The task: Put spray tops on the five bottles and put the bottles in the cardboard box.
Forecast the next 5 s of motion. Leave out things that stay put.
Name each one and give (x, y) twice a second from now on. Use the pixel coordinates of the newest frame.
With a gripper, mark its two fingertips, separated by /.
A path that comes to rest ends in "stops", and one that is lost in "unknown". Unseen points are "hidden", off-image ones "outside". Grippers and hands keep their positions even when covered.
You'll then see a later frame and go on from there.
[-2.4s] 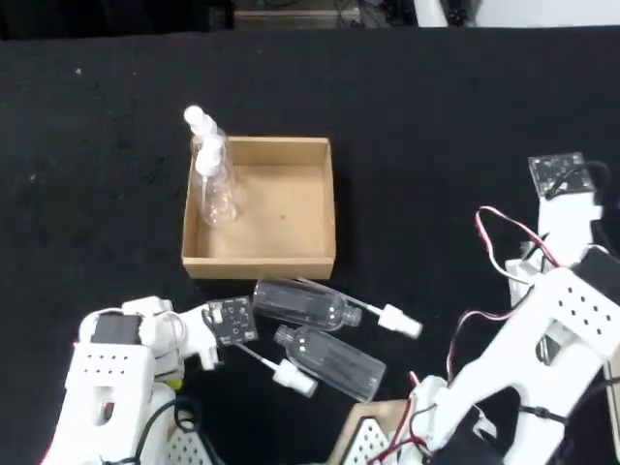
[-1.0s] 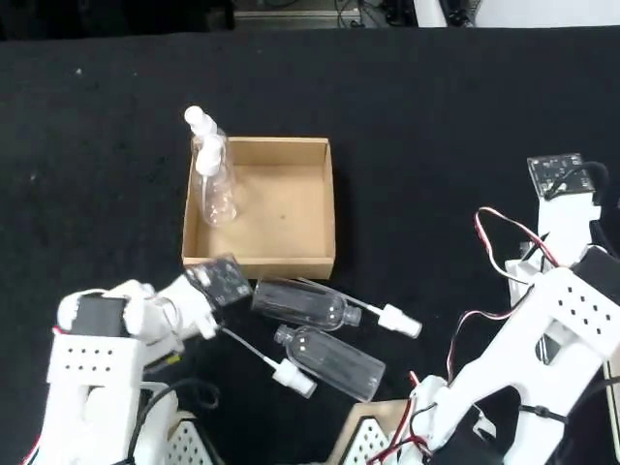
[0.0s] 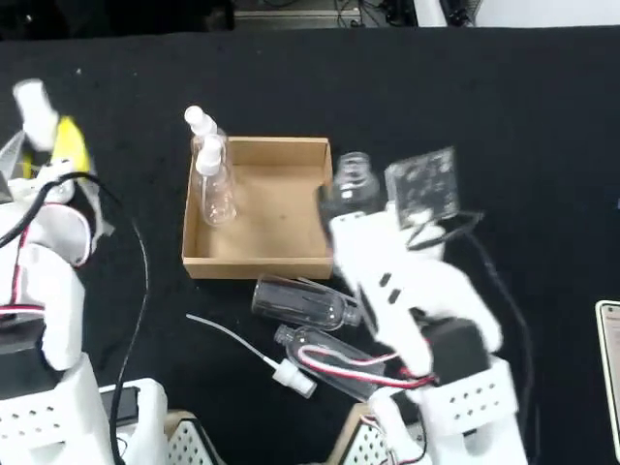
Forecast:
clear plastic bottle: (353, 201) (310, 238) (311, 238) (311, 239) (324, 226) (337, 213) (351, 201) (321, 176) (303, 175) (302, 175) (302, 164)
white spray top: (45, 131) (194, 73) (273, 101) (279, 112) (312, 129) (346, 146) (379, 163) (333, 126) (311, 128) (309, 130) (310, 120)
left gripper: (25, 130)/(66, 117) (167, 61)/(219, 62) (251, 87)/(297, 96) (258, 101)/(301, 114) (190, 126)/(234, 129) (123, 150)/(166, 143) (55, 175)/(99, 158) (63, 205)/(98, 186) (77, 202)/(112, 185) stops
right gripper: (321, 187)/(366, 178) (278, 224)/(318, 201) (278, 225)/(317, 201) (278, 225)/(317, 201) (294, 208)/(340, 191) (310, 191)/(363, 180) (326, 173)/(386, 169) (296, 147)/(341, 138) (279, 147)/(321, 136) (279, 147)/(319, 136) (280, 136)/(319, 129)

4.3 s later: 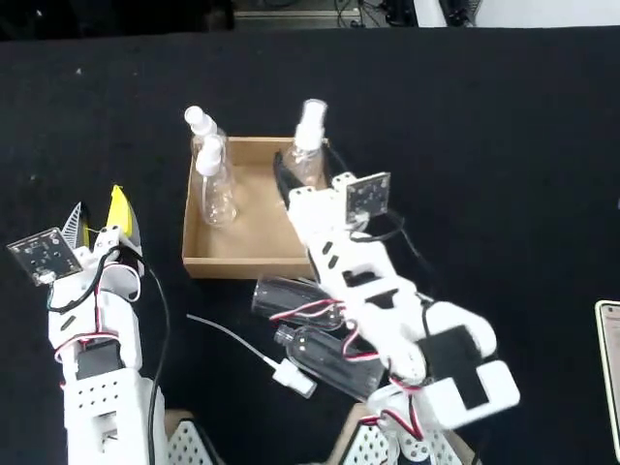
clear plastic bottle: (302, 179) (302, 168) (300, 164) (300, 164) (302, 164) (304, 164) (305, 165) (306, 165) stops
white spray top: (309, 134) (310, 124) (307, 121) (305, 122) (305, 123) (305, 123) (306, 125) stops
right gripper: (278, 152)/(320, 139) (279, 140)/(319, 132) (278, 137)/(316, 130) (277, 138)/(315, 129) (278, 137)/(317, 126) (279, 137)/(319, 124) (280, 139)/(320, 125) (280, 139)/(322, 125) (282, 139)/(333, 126) (284, 141)/(337, 127) (287, 139)/(341, 124)

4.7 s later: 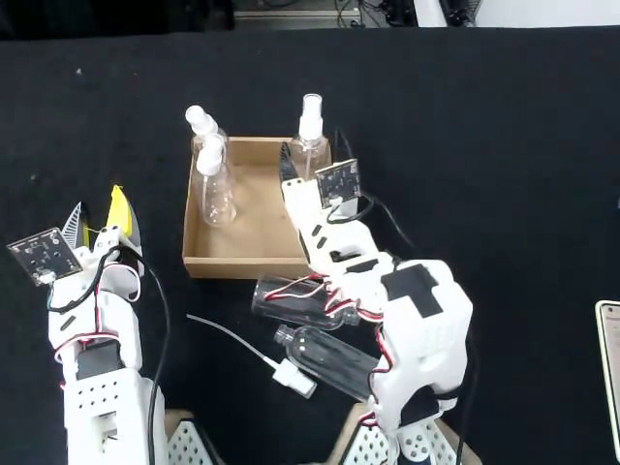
right gripper: (285, 141)/(338, 127) (288, 138)/(343, 122) (291, 135)/(348, 118) (295, 142)/(338, 131) (299, 169)/(318, 166) (303, 191)/(320, 188) (304, 186)/(322, 184) (309, 183)/(327, 180) (302, 275)/(327, 254) (299, 351)/(328, 317) (307, 367)/(333, 332)

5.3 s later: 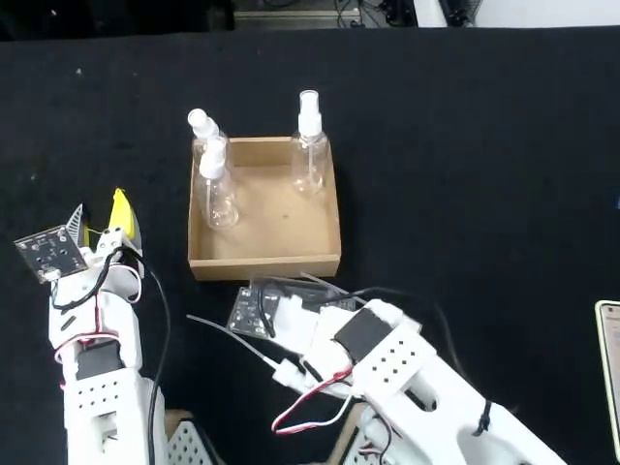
clear plastic bottle: hidden hidden hidden hidden (531, 297) (533, 295) (535, 293) (533, 303) (531, 314) (533, 318) (539, 306)
right gripper: (312, 373)/(335, 339) (372, 339)/(401, 321) (431, 304)/(468, 303) (484, 286)/(522, 291) (514, 283)/(550, 284) (516, 287)/(550, 278) (518, 291)/(550, 271) (518, 307)/(545, 282) (518, 324)/(541, 292) (521, 330)/(543, 297) (520, 308)/(551, 284)

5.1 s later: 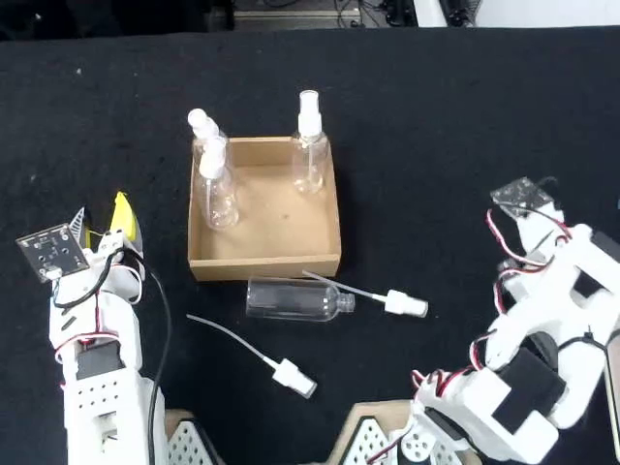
clear plastic bottle: (541, 302) (547, 272) (567, 248) (582, 240) hidden hidden hidden hidden hidden (531, 196) (432, 196)
white spray top: (275, 366) (275, 366) (275, 366) (275, 366) (275, 366) hidden hidden hidden hidden (258, 211) (239, 167)
left gripper: (84, 206)/(120, 191) (81, 205)/(123, 191) (215, 238)/(244, 260) (263, 336)/(275, 371) (287, 353)/(289, 385) (292, 366)/(289, 406) (298, 368)/(295, 402) (292, 359)/(293, 382) (272, 282)/(288, 307) (252, 205)/(282, 232) (224, 144)/(265, 163)
right gripper: (519, 302)/(553, 281) (524, 267)/(568, 271) (546, 242)/(588, 260) (562, 232)/(603, 254) (601, 262)/(618, 283) outside outside outside outside (513, 189)/(567, 199) (409, 188)/(459, 184)

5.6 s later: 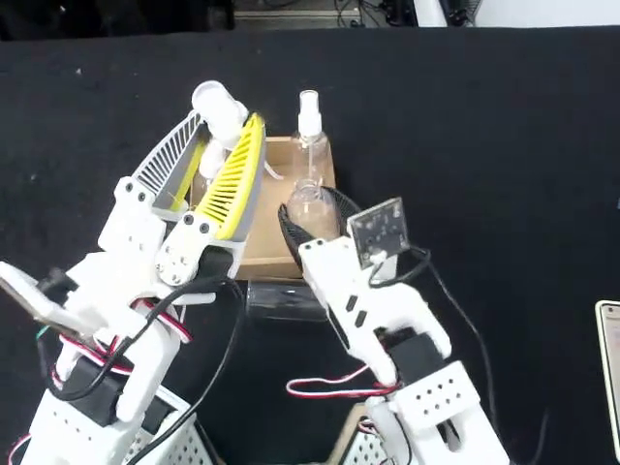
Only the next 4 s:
clear plastic bottle: (313, 215) (314, 217) (315, 220) (317, 209) (321, 189) (310, 192) (304, 198) (301, 199) (299, 196)
white spray top: (231, 127) (262, 146) (293, 165) (315, 168) (331, 160) (314, 155) (306, 162) (303, 165) (301, 162)
left gripper: (202, 108)/(256, 114) (240, 115)/(294, 129) (278, 121)/(332, 143) (208, 126)/(260, 137) (66, 130)/(116, 117) (67, 179)/(111, 164) (72, 196)/(114, 181) stops
right gripper: (283, 204)/(324, 187) (284, 207)/(325, 188) (284, 210)/(327, 189) (288, 194)/(335, 177) (294, 166)/(347, 157) (283, 166)/(328, 158) (278, 172)/(320, 165) (275, 175)/(316, 166) (274, 172)/(313, 163)

